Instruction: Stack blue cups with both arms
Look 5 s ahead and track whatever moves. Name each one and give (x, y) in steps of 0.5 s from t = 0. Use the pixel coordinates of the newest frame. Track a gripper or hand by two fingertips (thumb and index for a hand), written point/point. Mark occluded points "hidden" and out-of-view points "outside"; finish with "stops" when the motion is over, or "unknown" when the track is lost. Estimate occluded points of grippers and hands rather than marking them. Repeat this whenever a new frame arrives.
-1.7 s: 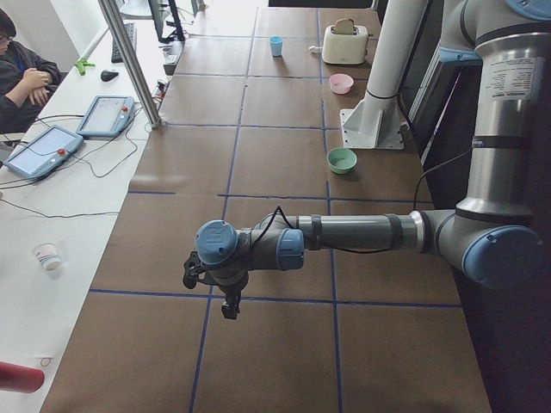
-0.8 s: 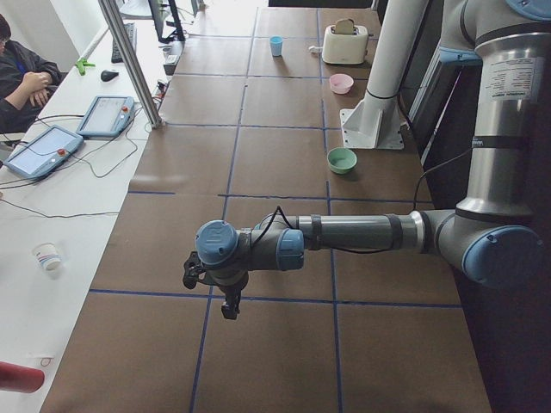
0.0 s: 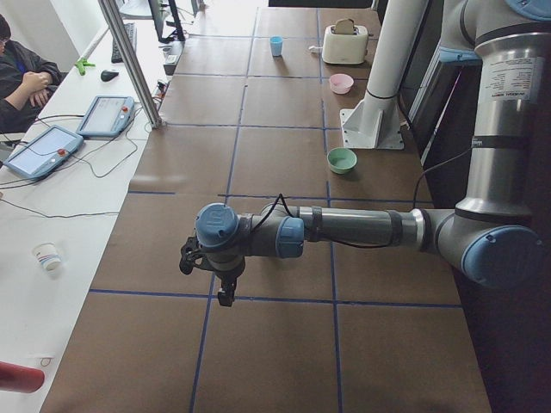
light blue cup: hidden hidden hidden (266, 238) (266, 238) (266, 238) (264, 226) (260, 196) (257, 165) (265, 134) (270, 117)
hand on the left: (45, 74)/(52, 79) (44, 75)/(51, 80) (44, 76)/(51, 81) (43, 77)/(50, 83) (44, 80)/(51, 86) (45, 84)/(52, 90) stops
hand on the right: (48, 93)/(45, 105) (48, 93)/(45, 105) (49, 93)/(45, 105) (49, 94)/(46, 105) (46, 91)/(44, 100) (43, 87)/(42, 94) stops
robot's left gripper: (233, 300)/(239, 269) (244, 268)/(246, 239) (260, 253)/(260, 227) (265, 256)/(264, 232) (269, 258)/(268, 234) (267, 258)/(267, 235) (268, 250)/(268, 243) (266, 228)/(266, 227) (257, 164)/(257, 163) (272, 124)/(272, 123) (272, 122)/(271, 121)

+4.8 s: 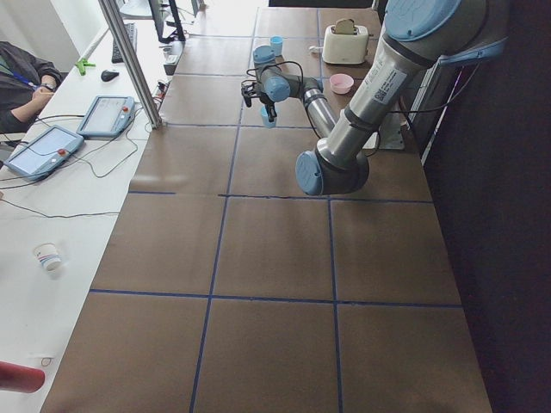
robot's left gripper: (272, 121)/(272, 121) (273, 123)/(273, 122) (277, 123)/(277, 122) (278, 125)/(277, 120) (279, 127)/(275, 114) (279, 122)/(275, 106) (278, 122)/(274, 106) (275, 138)/(274, 120) (269, 154)/(269, 134) stops
robot's right gripper: outside outside outside outside outside outside (271, 3)/outside (271, 21)/(272, 17) (273, 35)/(275, 29) (273, 41)/(275, 35) (272, 44)/(273, 40)

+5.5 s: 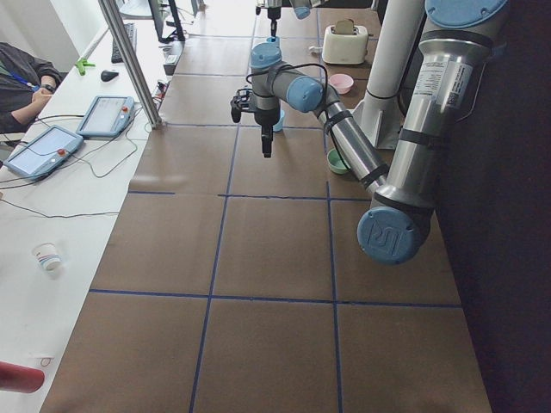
light blue cup: (273, 46) (266, 39) (265, 49) (270, 69) (274, 90) (276, 100) (276, 102) (276, 110) (276, 117) stops
robot's left gripper: (267, 157)/(268, 138) (256, 167)/(260, 147) (229, 200)/(239, 179) (218, 224)/(230, 202) (218, 227)/(230, 205) (219, 228)/(231, 206) (219, 228)/(231, 205) (219, 228)/(231, 205) (219, 228)/(231, 205) (219, 229)/(231, 206) (224, 243)/(234, 218)
robot's right gripper: (272, 42)/(272, 42) (266, 34)/(266, 34) (260, 43)/(260, 43) (276, 79)/(276, 79) (276, 94)/(276, 93) (274, 95)/(274, 94) (274, 95)/(274, 94) (273, 96)/(274, 90) (273, 94)/(275, 86) (270, 88)/(272, 80) (263, 63)/(264, 54)

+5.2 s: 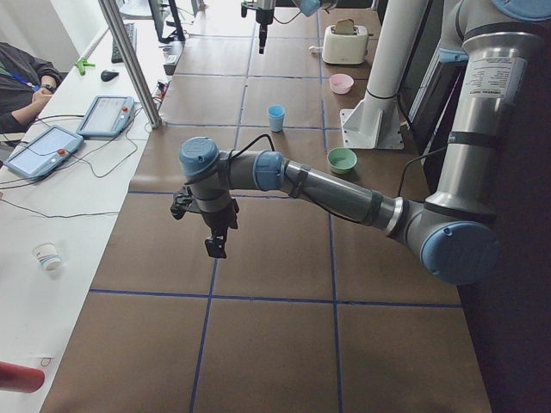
robot's left gripper: (224, 257)/(235, 230) (224, 283)/(236, 253) (227, 290)/(238, 261) (238, 301)/(248, 271) (247, 314)/(256, 283) (246, 323)/(254, 291) stops
robot's right gripper: (260, 52)/(260, 43) (261, 25)/(259, 17) (268, 13)/(265, 6) (266, 13)/(265, 7) (267, 8)/(267, 3) (269, 7)/(269, 1) stops

